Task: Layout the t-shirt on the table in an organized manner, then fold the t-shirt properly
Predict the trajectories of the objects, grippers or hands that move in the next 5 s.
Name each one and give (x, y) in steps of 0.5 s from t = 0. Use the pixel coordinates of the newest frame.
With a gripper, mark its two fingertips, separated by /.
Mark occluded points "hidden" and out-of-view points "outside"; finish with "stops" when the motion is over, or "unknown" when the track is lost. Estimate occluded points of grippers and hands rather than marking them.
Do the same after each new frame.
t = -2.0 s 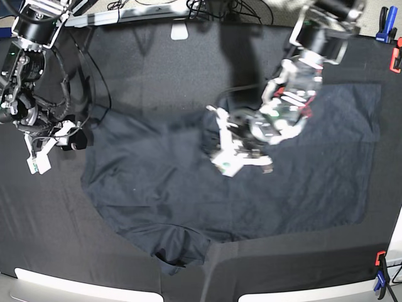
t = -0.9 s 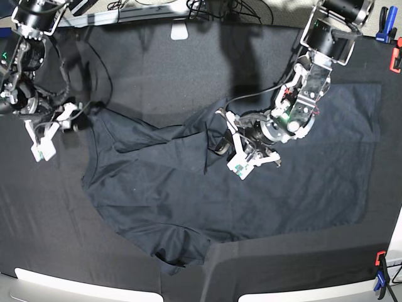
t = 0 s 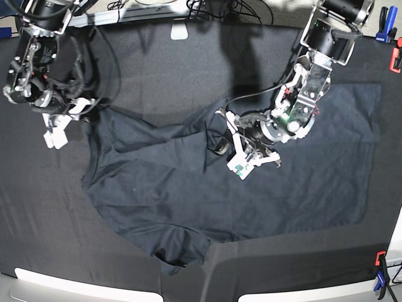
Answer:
dark navy t-shirt: (233, 170) (219, 161) stops
robot's left gripper: (228, 159)/(219, 151) (228, 158)/(220, 150) (224, 163)/(215, 155) (191, 131)/(182, 124) (185, 124)/(176, 116) (175, 111)/(169, 101) (181, 126)/(173, 117) (179, 185)/(178, 184) (151, 202)/(150, 201) (159, 212)/(152, 203) (164, 219)/(153, 207)
robot's right gripper: (93, 122)/(93, 122) (53, 119)/(53, 119) (44, 126)/(41, 126) (28, 148)/(26, 148) (61, 148)/(59, 148) (60, 148)/(58, 149) (60, 148)/(58, 149) (60, 148)/(58, 149) (60, 148)/(58, 149) (70, 147)/(67, 147) (70, 147)/(68, 147)

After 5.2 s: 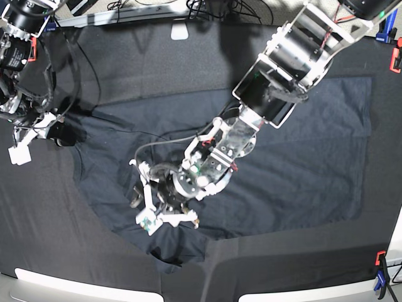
robot's left gripper: (150, 216)/(138, 204) (166, 213)/(154, 202) (275, 190)/(259, 183) (311, 145)/(296, 141) (343, 133)/(328, 131) (348, 134)/(333, 131) stops
robot's right gripper: (70, 147)/(68, 147) (73, 183)/(68, 183) (107, 232)/(95, 235) (131, 217)/(120, 217) (146, 209)/(134, 209) (142, 206)/(133, 207) (147, 199)/(146, 199) (161, 191)/(161, 191) (176, 145)/(176, 145) (171, 116)/(170, 117) (176, 112)/(176, 113)

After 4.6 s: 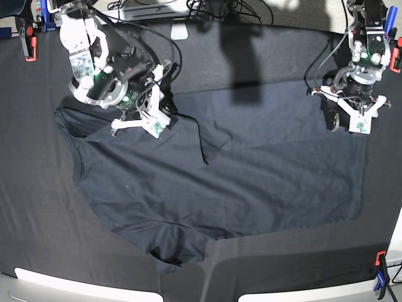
robot's left gripper: (347, 134)/(332, 132) (347, 134)/(332, 132) (347, 135)/(332, 133) (347, 136)/(332, 133) (347, 135)/(332, 133) (358, 134)/(346, 123) (353, 92)/(347, 79) (353, 90)/(348, 77) (355, 91)/(351, 82) (354, 85)/(354, 85) (354, 85)/(354, 85)
robot's right gripper: (171, 115)/(170, 115) (175, 108)/(172, 111) (178, 120)/(170, 127) (102, 122)/(94, 125) (104, 122)/(96, 124) (100, 153)/(91, 158) (100, 153)/(91, 157) (100, 152)/(91, 156) (100, 151)/(91, 156) (84, 134)/(76, 141) (104, 106)/(100, 113)

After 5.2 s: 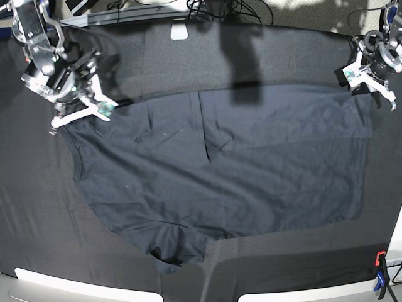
dark navy t-shirt: (219, 162) (219, 162) (219, 162) (219, 162) (219, 160) (218, 156) (217, 149) (217, 135) (217, 122) (217, 116) (217, 116)
robot's left gripper: (354, 85)/(354, 85) (354, 85)/(354, 85) (353, 85)/(353, 85) (353, 85)/(353, 84) (352, 85)/(352, 85) (353, 85)/(352, 85) (362, 64)/(362, 64) (364, 39)/(364, 39) (376, 39)/(373, 29) (392, 68)/(388, 56) outside/(401, 164)
robot's right gripper: (97, 106)/(93, 113) (96, 108)/(89, 122) (96, 117)/(88, 131) (99, 114)/(91, 127) (83, 119)/(76, 132) (71, 122)/(71, 123) (59, 90)/(58, 91) (58, 58)/(58, 58) (61, 38)/(57, 47) (64, 71)/(57, 81) (67, 142)/(49, 151)

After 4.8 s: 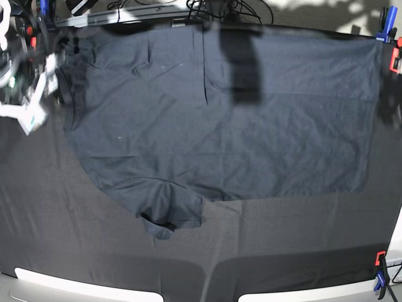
robot's left gripper: outside/(396, 127) outside/(398, 191) (376, 186)/(369, 187) (365, 186)/(357, 187) (347, 180)/(341, 179) (350, 182)/(349, 182) (349, 178)/(348, 178) (349, 176)/(348, 177) (349, 177)/(348, 177) (346, 185)/(345, 185) (367, 177)/(366, 177)
robot's right gripper: (63, 112)/(47, 125) (73, 168)/(56, 172) (92, 172)/(75, 178) (98, 175)/(81, 181) (90, 192)/(73, 197) (109, 221)/(94, 222) (117, 217)/(102, 219) (115, 193)/(100, 195) (119, 191)/(117, 191) (115, 206)/(115, 206) (106, 180)/(106, 180)

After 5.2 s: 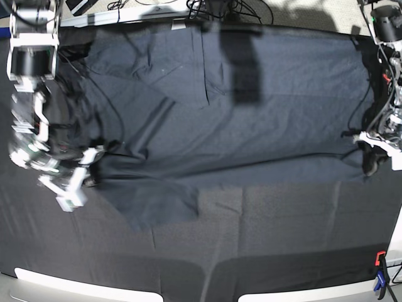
dark navy t-shirt: (215, 113) (215, 101) (221, 94) (218, 90) (214, 86) (212, 84) stops
robot's left gripper: (367, 172)/(367, 172) (361, 161)/(361, 161) (391, 154)/(390, 154) (386, 119)/(385, 119) (382, 100)/(381, 100) (382, 99)/(382, 99) (392, 102)/(380, 101) (392, 112)/(379, 111) stops
robot's right gripper: (95, 183)/(94, 184) (74, 160)/(73, 160) (79, 138)/(79, 139) (80, 133)/(79, 133) (82, 106)/(82, 106) (63, 100)/(63, 100) (71, 129)/(63, 132) (111, 176)/(98, 180) (141, 174)/(129, 176) (146, 165)/(144, 165) (149, 167)/(149, 168)

